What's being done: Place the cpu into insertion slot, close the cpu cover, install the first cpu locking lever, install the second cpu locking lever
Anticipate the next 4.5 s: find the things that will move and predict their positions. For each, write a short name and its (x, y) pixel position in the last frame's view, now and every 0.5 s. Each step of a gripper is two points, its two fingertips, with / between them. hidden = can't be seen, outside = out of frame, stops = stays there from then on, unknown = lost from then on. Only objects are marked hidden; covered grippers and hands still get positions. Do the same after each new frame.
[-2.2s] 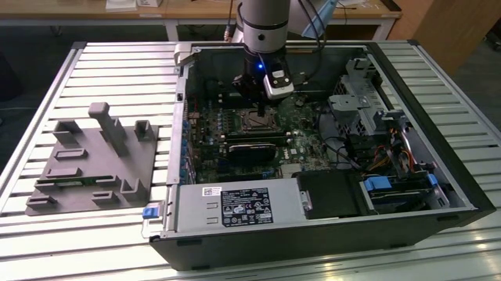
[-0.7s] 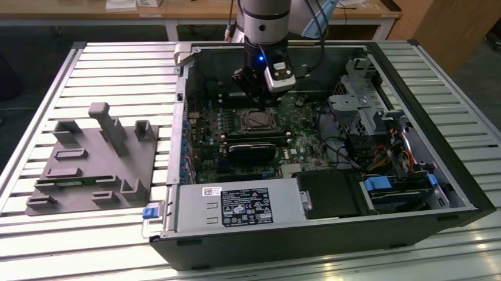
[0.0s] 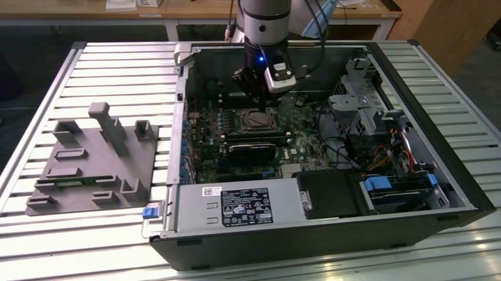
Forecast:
gripper: (263, 114)/(263, 113) (263, 115)/(263, 115) (264, 118)/(263, 118) (264, 121)/(264, 121) (265, 124)/(265, 124) (265, 125)/(265, 125) (265, 126)/(265, 126) (265, 126)/(264, 126) (262, 127)/(262, 127) (260, 128)/(260, 128)

